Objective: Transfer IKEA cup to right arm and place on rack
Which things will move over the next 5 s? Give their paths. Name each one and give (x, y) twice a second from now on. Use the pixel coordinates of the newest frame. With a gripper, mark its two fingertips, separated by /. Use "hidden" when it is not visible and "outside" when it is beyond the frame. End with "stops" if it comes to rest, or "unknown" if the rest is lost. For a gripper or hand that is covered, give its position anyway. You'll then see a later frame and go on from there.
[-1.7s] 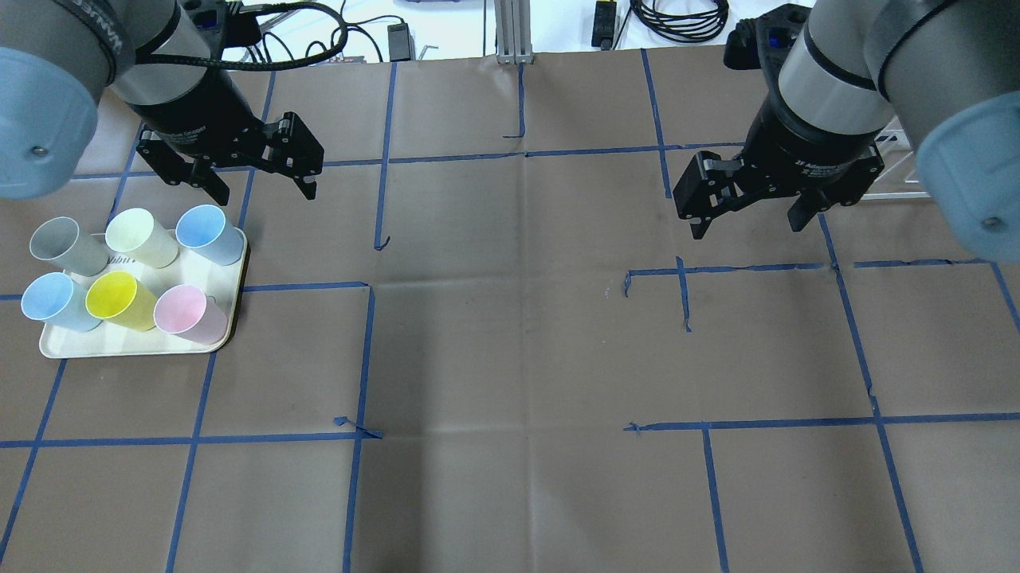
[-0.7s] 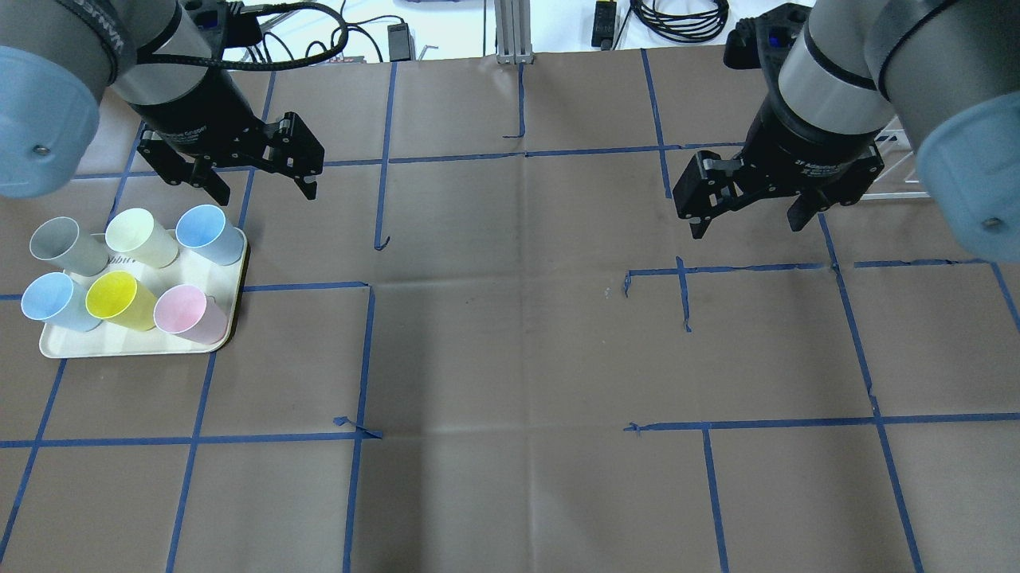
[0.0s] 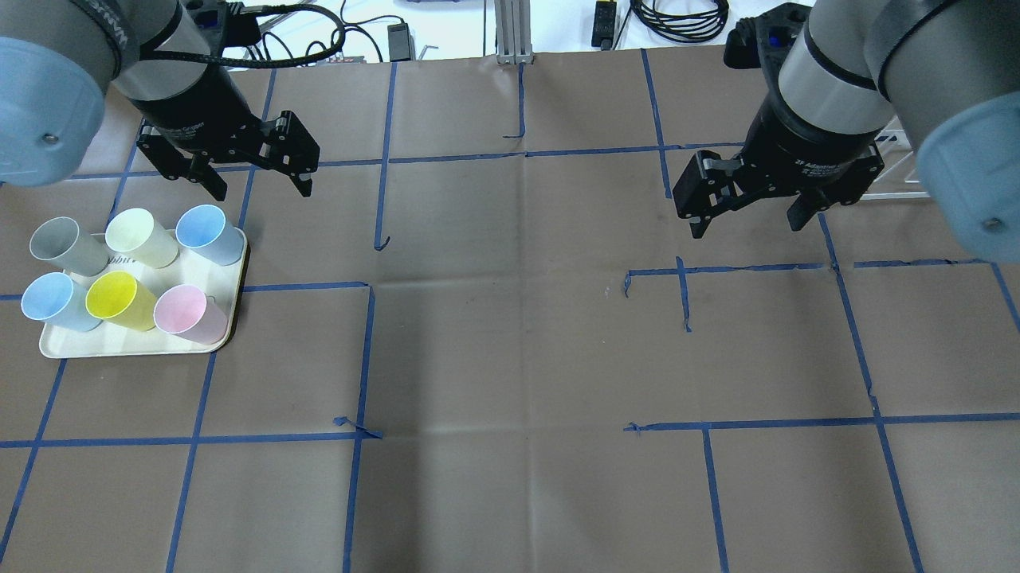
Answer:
light blue cup: (210, 234) (210, 234) (210, 234) (210, 234) (210, 234) (210, 234) (210, 237) (210, 240) (195, 225) (178, 208) (147, 165)
robot's left gripper: (224, 192)/(301, 189) (174, 173)/(244, 171) (135, 168)/(198, 169) (155, 189)/(213, 189) (185, 211)/(239, 211) (199, 228)/(252, 227) (202, 232)/(252, 230) (213, 233)/(240, 232) (222, 228)/(224, 228) (202, 206)/(204, 206) (163, 156)/(165, 156)

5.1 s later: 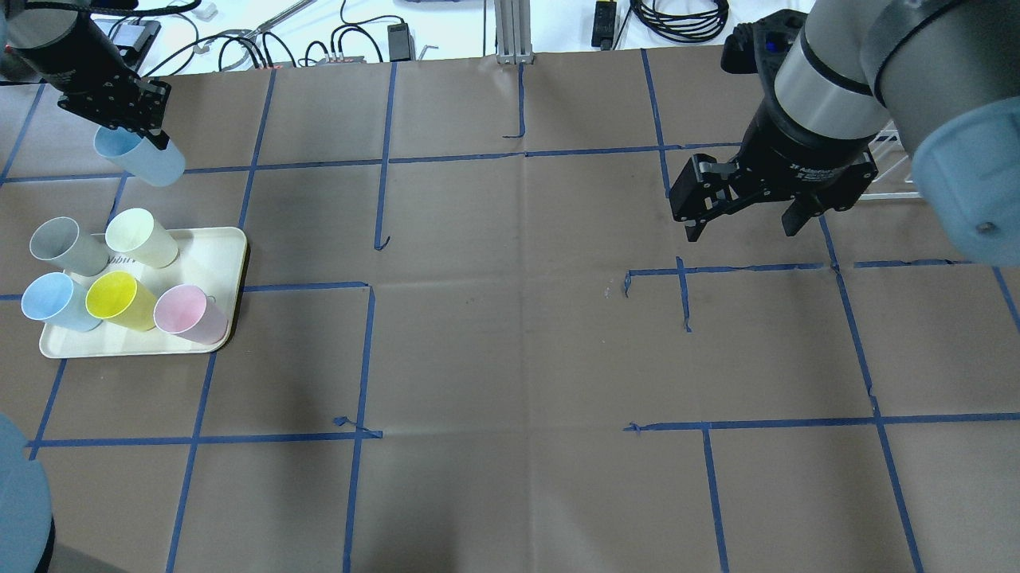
light blue cup: (140, 154) (205, 132) (260, 103) (314, 77) (366, 73) (422, 85) (442, 89) (456, 107) (475, 116) stops
robot's left gripper: (161, 147)/(163, 146) (230, 120)/(232, 119) (285, 109)/(287, 109) (322, 79)/(323, 79) (370, 82)/(371, 83) (434, 102)/(435, 103) (447, 106)/(448, 107) (455, 126)/(456, 126) (484, 135)/(485, 136) stops
robot's right gripper: (692, 234)/(781, 230) (692, 235)/(781, 230) (689, 227)/(776, 223) (659, 196)/(742, 195) (598, 144)/(672, 154) (536, 68)/(597, 117) (539, 68)/(575, 140) (553, 69)/(571, 142) (551, 92)/(558, 154) (553, 115)/(560, 174) (550, 100)/(553, 163)

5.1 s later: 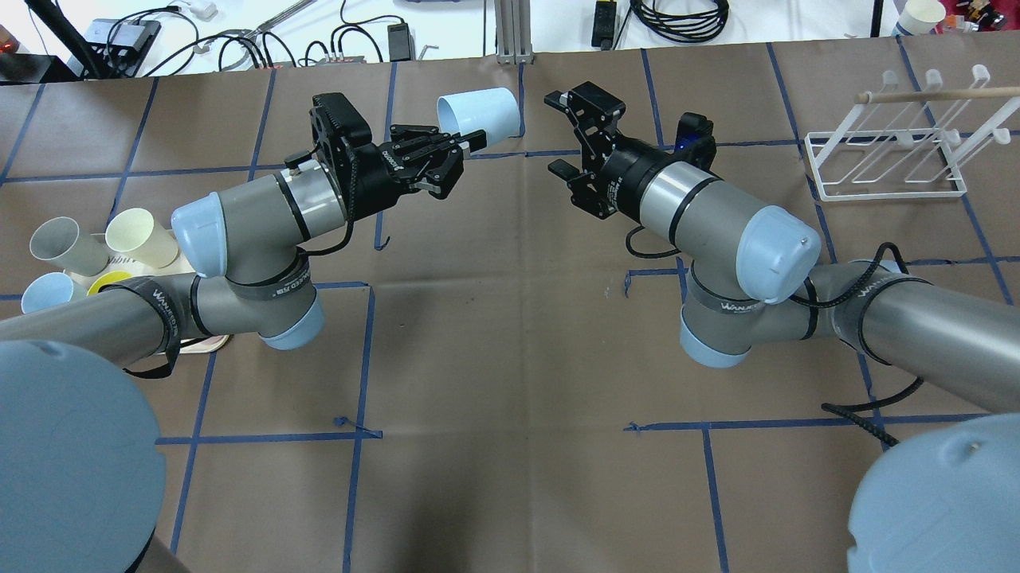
light blue cup: (480, 116) (480, 116) (480, 116) (480, 116) (480, 116) (480, 116) (480, 116) (480, 115) (480, 114) (489, 104) (539, 68)
robot's left gripper: (485, 134)/(486, 135) (485, 134)/(486, 135) (485, 134)/(486, 135) (486, 135)/(487, 136) (486, 134)/(487, 135) (486, 134)/(487, 135) (487, 133)/(488, 134) (485, 130)/(488, 133) (462, 116)/(491, 140) (403, 106)/(441, 133) (316, 98)/(355, 118)
robot's right gripper: (547, 93)/(548, 156) (534, 82)/(533, 146) (510, 88)/(512, 150) (502, 80)/(501, 144) (495, 84)/(496, 147) (481, 83)/(482, 146) (481, 82)/(482, 143) (481, 85)/(483, 132) (481, 85)/(482, 131) (486, 75)/(486, 122) (565, 24)/(574, 67)

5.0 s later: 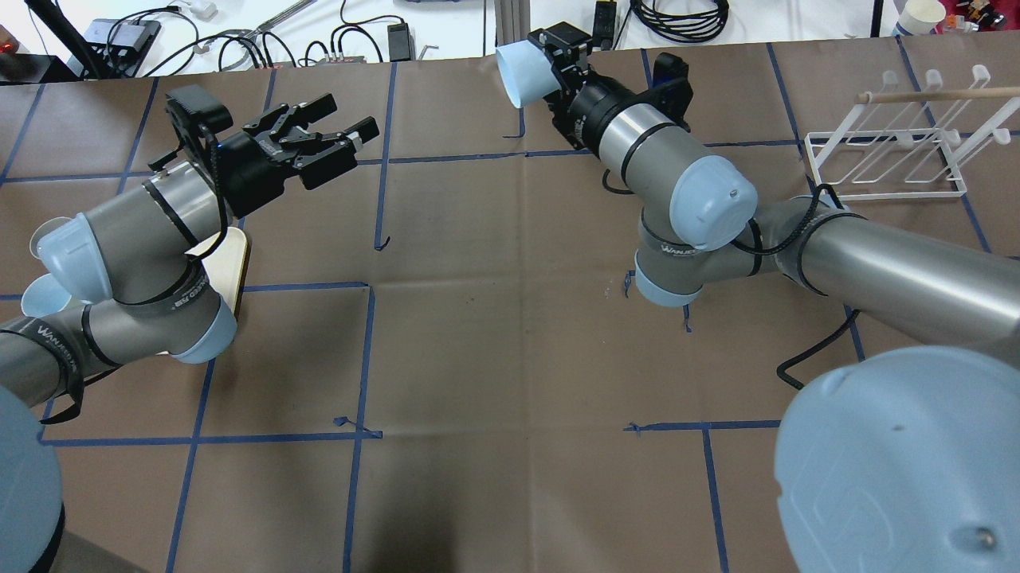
light blue cup: (532, 70) (647, 42) (768, 25) (888, 8) (924, 6) (939, 9) (918, 27) (902, 51) (888, 76) (877, 97) (877, 97)
robot's left gripper: (320, 98)/(359, 119) (270, 77)/(310, 83) (258, 44)/(303, 32) (266, 65)/(323, 47) (260, 138)/(327, 124) (232, 170)/(305, 161) (226, 167)/(301, 158) (228, 166)/(304, 156) (231, 172)/(306, 162) stops
robot's right gripper: (560, 26)/(567, 69) (638, 13)/(663, 40) (748, 7)/(791, 7) outside outside outside (891, 24)/(938, 22) (880, 42)/(925, 40) (874, 52)/(919, 51) (872, 53)/(933, 53) (889, 25)/(955, 23)

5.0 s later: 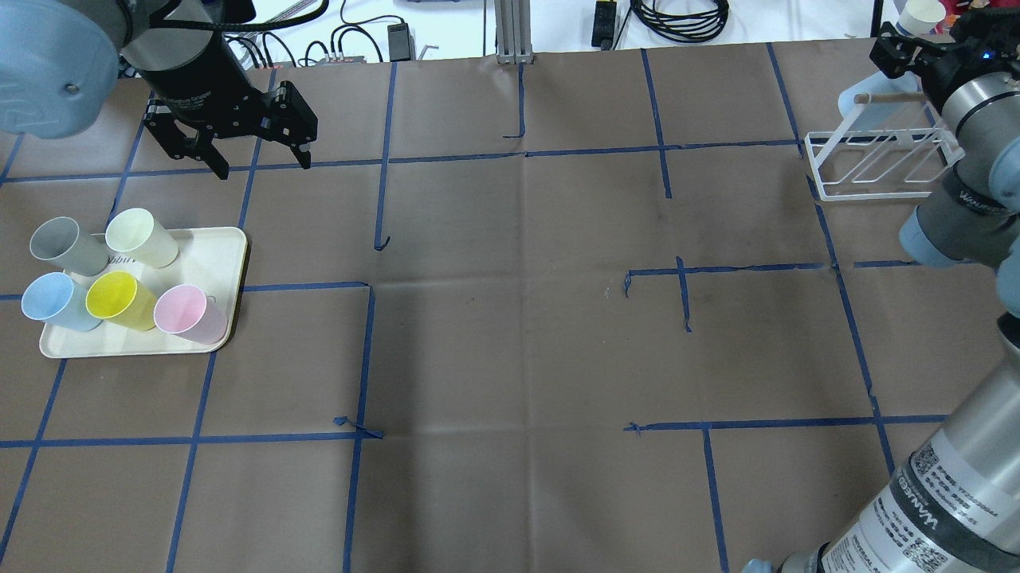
robot's left gripper: (230, 174)/(305, 164) (200, 185)/(273, 178) (120, 230)/(191, 224) (90, 251)/(158, 247) (118, 268)/(182, 265) (146, 289)/(206, 286) (158, 298)/(216, 295) (177, 312)/(231, 308) (187, 321)/(238, 317) (196, 321)/(230, 319) (200, 311)/(202, 311)
robot's right gripper: (888, 27)/(953, 26) outside outside outside outside/(615, 18) outside/(580, 32) outside/(572, 34) outside/(569, 31) stops

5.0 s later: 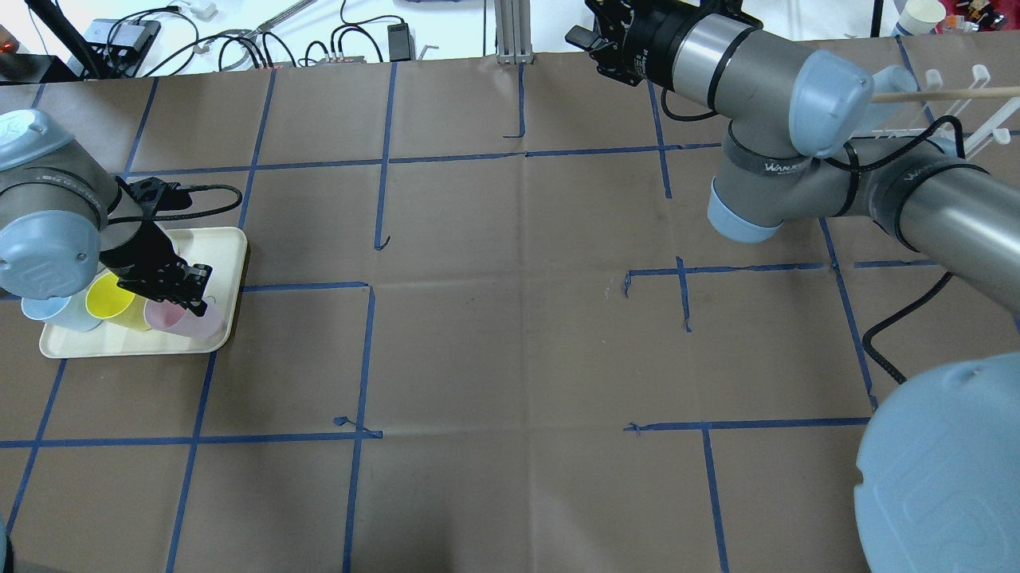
pink cup: (182, 314) (141, 280) (109, 225) (130, 182) (183, 130) (228, 90) (248, 76) (310, 58) (370, 50) (411, 65) (462, 89)
robot's left gripper: (202, 312)/(204, 312) (165, 281)/(167, 281) (131, 223)/(133, 224) (146, 180)/(149, 180) (199, 129)/(201, 129) (236, 93)/(237, 93) (274, 77)/(275, 78) (331, 69)/(332, 70) (379, 73)/(380, 74) (416, 91)/(417, 92) (465, 115)/(466, 117)
robot's right gripper: outside/(569, 31) outside/(569, 29) outside/(569, 25) outside/(567, 28) outside/(563, 47) outside/(549, 61) (542, 1)/(549, 65) (543, 2)/(550, 66) (545, 8)/(551, 71) (544, 39)/(551, 98) (532, 56)/(540, 114)

